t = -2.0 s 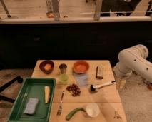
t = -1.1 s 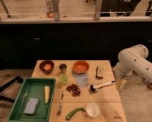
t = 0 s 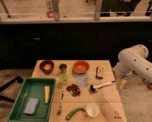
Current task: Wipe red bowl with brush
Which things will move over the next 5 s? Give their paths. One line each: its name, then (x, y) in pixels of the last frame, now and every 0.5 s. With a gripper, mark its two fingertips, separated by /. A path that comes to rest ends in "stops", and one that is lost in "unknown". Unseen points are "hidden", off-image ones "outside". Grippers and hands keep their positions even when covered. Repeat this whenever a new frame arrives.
robot's right gripper: (117, 89)/(113, 72) (118, 89)/(113, 72) (117, 90)/(110, 74) (114, 90)/(107, 75) (113, 89)/(106, 75) (113, 90)/(106, 77) (113, 90)/(107, 77) (113, 91)/(107, 77) (113, 90)/(106, 78) (112, 90)/(106, 78) (111, 87)/(108, 82)

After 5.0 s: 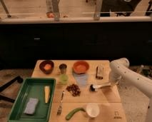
white dish brush with black bristles: (102, 86) (101, 85) (101, 84) (101, 83) (101, 81) (101, 79) (101, 78) (101, 77) (100, 73) (96, 69) (94, 65)
robot's right gripper: (111, 87)/(108, 82) (110, 84)/(110, 83) (111, 82)/(110, 81) (112, 80)/(111, 79) (110, 78)/(110, 77) (110, 76)/(109, 75) (110, 76)/(109, 75) (110, 76)/(109, 75) (109, 71)/(109, 70) (103, 66)/(103, 65) (103, 62)/(102, 61)

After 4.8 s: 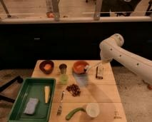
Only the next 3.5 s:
white dish brush with black bristles: (94, 66) (94, 63) (92, 62) (90, 62) (88, 64) (90, 65) (88, 65) (85, 65)
robot's right gripper: (102, 63)/(102, 62) (103, 61)/(102, 60) (99, 62)/(99, 61) (97, 59)/(97, 58) (95, 61)/(95, 60) (98, 63)/(98, 62) (95, 61)/(95, 60) (92, 61)/(92, 60)

